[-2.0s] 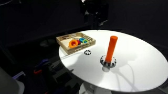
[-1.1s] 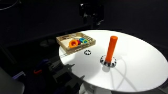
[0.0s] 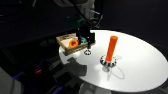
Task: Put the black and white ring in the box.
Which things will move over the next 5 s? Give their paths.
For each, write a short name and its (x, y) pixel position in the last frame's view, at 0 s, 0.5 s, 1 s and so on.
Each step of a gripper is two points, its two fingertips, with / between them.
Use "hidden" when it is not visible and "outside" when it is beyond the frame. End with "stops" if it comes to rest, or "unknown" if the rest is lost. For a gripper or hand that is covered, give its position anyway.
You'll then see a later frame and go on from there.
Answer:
gripper: (88, 49)/(80, 44) (90, 51)/(82, 47) (91, 50)/(84, 46) (91, 50)/(84, 47) (93, 52)/(86, 48) (93, 53)/(86, 49) (92, 53)/(85, 49) (91, 55)/(85, 50) (91, 55)/(86, 52) (91, 55)/(87, 52) (93, 51)/(88, 48)

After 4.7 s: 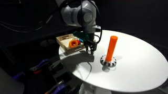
gripper: (92, 55)/(87, 51) (92, 48)/(88, 45) (88, 42)/(84, 38) (88, 41)/(84, 38) (94, 44)/(88, 40) (95, 48)/(88, 44) (93, 52)/(87, 47) (93, 52)/(88, 47) (95, 53)/(90, 48) (93, 54)/(91, 48) (92, 53)/(91, 48)

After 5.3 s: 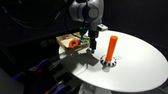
small black and white striped ring: (91, 49) (91, 49) (91, 49) (91, 49) (91, 49) (91, 49) (91, 49) (91, 49) (91, 50) (92, 49) (92, 46)
gripper: (92, 53)/(91, 48) (92, 53)/(91, 48) (90, 52)/(91, 48) (90, 53)/(92, 48) (90, 53)/(93, 48) (91, 52)/(93, 47) (90, 52)/(92, 47) (90, 53)/(92, 48) (91, 52)/(92, 48) (91, 52)/(93, 48) (92, 48)/(94, 44)

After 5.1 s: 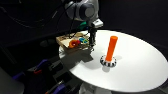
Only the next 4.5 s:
small black and white striped ring: (92, 44) (89, 40) (86, 41) stops
gripper: (92, 46)/(94, 43) (89, 42)/(90, 38) (85, 42)/(87, 38) (83, 44)/(84, 39) (83, 45)/(82, 41) (84, 42)/(82, 39) (88, 34)/(84, 32) (92, 24)/(87, 22) (95, 14)/(86, 13) (95, 11)/(85, 11)

